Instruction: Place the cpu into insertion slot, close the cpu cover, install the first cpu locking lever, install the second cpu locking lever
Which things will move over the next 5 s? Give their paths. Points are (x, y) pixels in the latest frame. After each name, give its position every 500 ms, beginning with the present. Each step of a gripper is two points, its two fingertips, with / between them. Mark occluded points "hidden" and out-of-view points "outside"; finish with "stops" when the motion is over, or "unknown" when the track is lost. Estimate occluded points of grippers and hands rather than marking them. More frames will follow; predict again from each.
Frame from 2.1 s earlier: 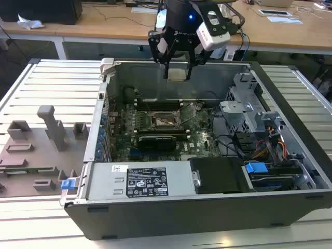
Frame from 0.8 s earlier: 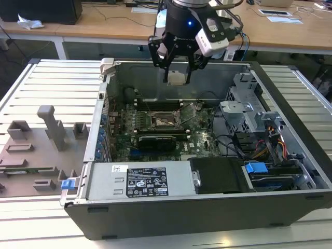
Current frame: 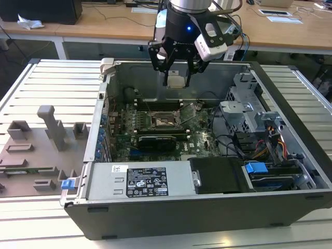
silver square cpu: (176, 82) (176, 84) (175, 86) (175, 88) (175, 90) (175, 91) (174, 93) (174, 94) (174, 95) stops
gripper: (184, 86)/(167, 85) (184, 88)/(166, 87) (184, 90)/(166, 89) (184, 91)/(166, 90) (183, 93)/(166, 92) (183, 94)/(166, 94) (183, 95)/(166, 95) (183, 97)/(166, 96) (182, 98)/(165, 98) stops

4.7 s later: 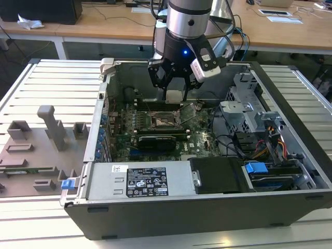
silver square cpu: (174, 97) (174, 98) (174, 100) (173, 102) (173, 103) (173, 105) (172, 106) (172, 108) stops
gripper: (182, 100)/(165, 99) (182, 101)/(165, 100) (182, 102)/(165, 102) (181, 104)/(165, 104) (181, 106)/(165, 106) (181, 107)/(164, 107) (180, 109)/(164, 109) (180, 110)/(164, 110) (180, 113)/(164, 112) stops

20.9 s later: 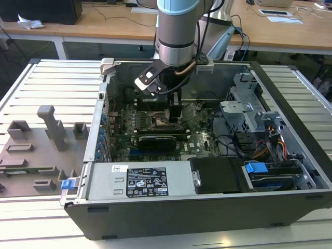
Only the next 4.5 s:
silver square cpu: (172, 115) (172, 113) (171, 113) (171, 114) (170, 116) (169, 117) (168, 118) (165, 117) stops
gripper: (173, 122)/(172, 111) (173, 121)/(172, 110) (171, 120)/(170, 109) (171, 121)/(170, 110) (171, 123)/(170, 112) (170, 125)/(169, 115) (167, 125)/(166, 114) (165, 124)/(165, 113) (164, 125)/(163, 114) (163, 125)/(162, 115)

